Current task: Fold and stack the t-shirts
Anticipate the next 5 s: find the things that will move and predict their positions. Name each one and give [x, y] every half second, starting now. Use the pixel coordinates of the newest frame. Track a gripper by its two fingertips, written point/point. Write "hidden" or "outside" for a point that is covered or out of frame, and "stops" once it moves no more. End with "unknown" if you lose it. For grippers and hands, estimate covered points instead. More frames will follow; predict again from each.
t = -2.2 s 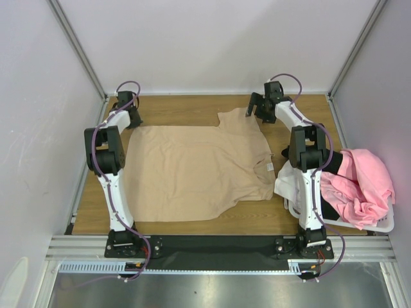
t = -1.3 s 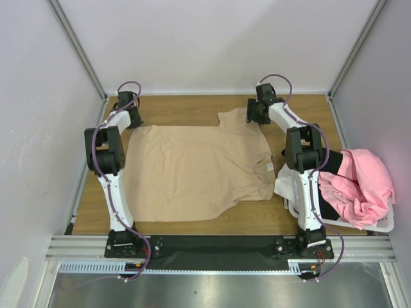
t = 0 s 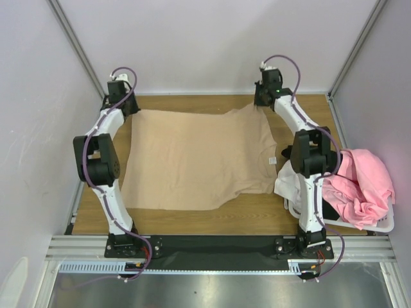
tan t-shirt: [198, 157] [204, 125] [201, 107] [193, 109] [193, 121] [194, 134] [194, 148] [194, 154] [194, 145] [194, 135] [194, 132]
robot's left gripper: [136, 108]/[136, 108] [126, 92]/[126, 92] [101, 69]/[101, 69] [59, 67]/[59, 67] [20, 85]/[20, 85] [72, 94]/[72, 94] [104, 113]/[104, 113] [112, 105]/[112, 105] [115, 95]/[115, 95] [116, 85]/[116, 85] [112, 88]/[112, 88]
robot's right gripper: [257, 102]/[257, 102] [266, 66]/[266, 66] [281, 46]/[281, 46] [289, 49]/[289, 49] [330, 40]/[330, 40] [285, 66]/[285, 66] [259, 100]/[259, 100] [248, 88]/[248, 88] [241, 76]/[241, 76] [245, 74]/[245, 74] [250, 73]/[250, 73]

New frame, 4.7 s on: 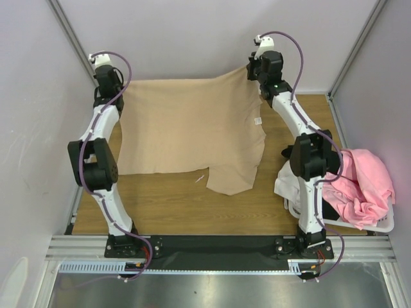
tan t-shirt: [194, 129] [194, 135] [195, 137] [194, 135] [194, 134] [194, 135] [194, 135] [194, 133] [194, 138] [195, 141] [195, 144]
robot's left gripper: [111, 81]/[111, 81] [114, 94]/[114, 94] [115, 102]/[115, 102] [118, 98]/[118, 98] [120, 89]/[120, 89] [123, 94]/[123, 94] [122, 95]/[122, 95] [120, 89]/[120, 89] [124, 103]/[124, 103] [120, 104]/[120, 104] [123, 113]/[123, 113]
robot's right gripper: [249, 67]/[249, 67] [250, 81]/[250, 81] [250, 85]/[250, 85] [247, 82]/[247, 82] [247, 82]/[247, 82] [248, 86]/[248, 86] [247, 73]/[247, 73] [248, 74]/[248, 74] [248, 90]/[248, 90] [250, 96]/[250, 96] [250, 109]/[250, 109]

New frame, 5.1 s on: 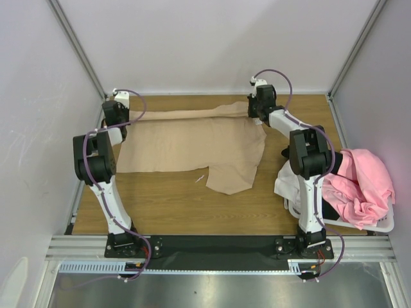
robot's left gripper: [123, 115]/[123, 115] [112, 116]/[128, 117] [119, 104]/[136, 99] [148, 116]/[164, 110] [154, 107]/[170, 101] [156, 100]/[173, 95] [167, 89]/[186, 87] [182, 95]/[200, 95] [181, 99]/[199, 99] stops
robot's right gripper: [250, 111]/[250, 111] [242, 114]/[257, 112] [238, 85]/[254, 88] [239, 104]/[253, 109] [244, 105]/[259, 109] [246, 101]/[261, 106] [252, 104]/[266, 109] [255, 101]/[265, 105] [247, 105]/[256, 108] [250, 110]/[257, 112] [252, 110]/[255, 110]

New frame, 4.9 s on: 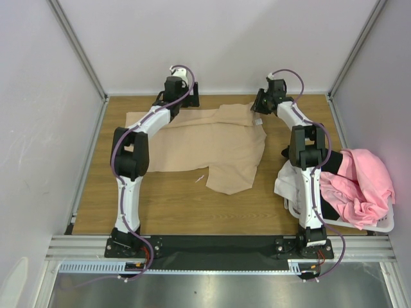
robot's left gripper: [179, 99]/[198, 99] [179, 101]/[197, 100] [177, 113]/[193, 107] [184, 115]/[198, 108] [184, 115]/[197, 106] [184, 115]/[196, 106] [184, 116]/[197, 108] stops
robot's right gripper: [252, 109]/[255, 110] [253, 108]/[253, 108] [247, 112]/[247, 112] [247, 115]/[247, 115] [243, 127]/[243, 127] [242, 136]/[251, 136] [225, 108]/[237, 110] [222, 118]/[233, 120] [224, 120]/[225, 121] [221, 134]/[221, 134] [215, 141]/[224, 141]

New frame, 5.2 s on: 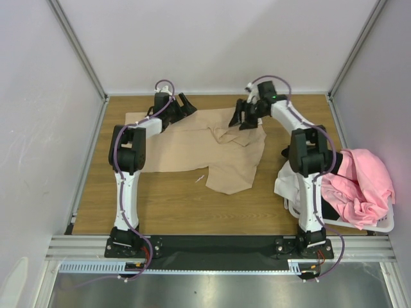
robot's right gripper: [229, 126]/[239, 129] [242, 121]/[250, 124] [245, 129]/[252, 132] [248, 132]/[248, 133] [249, 133]/[249, 133] [253, 132]/[253, 132] [252, 130]/[256, 132] [250, 129]/[253, 130] stops

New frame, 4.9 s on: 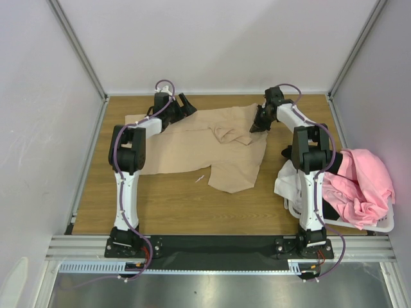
robot's left gripper: [182, 117]/[195, 110] [182, 117]/[195, 110] [182, 117]/[195, 110] [183, 115]/[197, 111] [209, 108]/[226, 112] [207, 127]/[225, 130] [210, 136]/[226, 140] [215, 136]/[222, 137] [216, 136]/[221, 137] [219, 138]/[219, 138] [213, 143]/[213, 143]
robot's right gripper: [251, 131]/[251, 131] [253, 131]/[253, 131] [255, 132]/[255, 132] [244, 120]/[249, 121] [256, 111]/[260, 113] [257, 117]/[261, 119] [257, 115]/[262, 117] [258, 115]/[263, 118] [258, 116]/[262, 118] [258, 116]/[262, 118] [254, 117]/[257, 119]

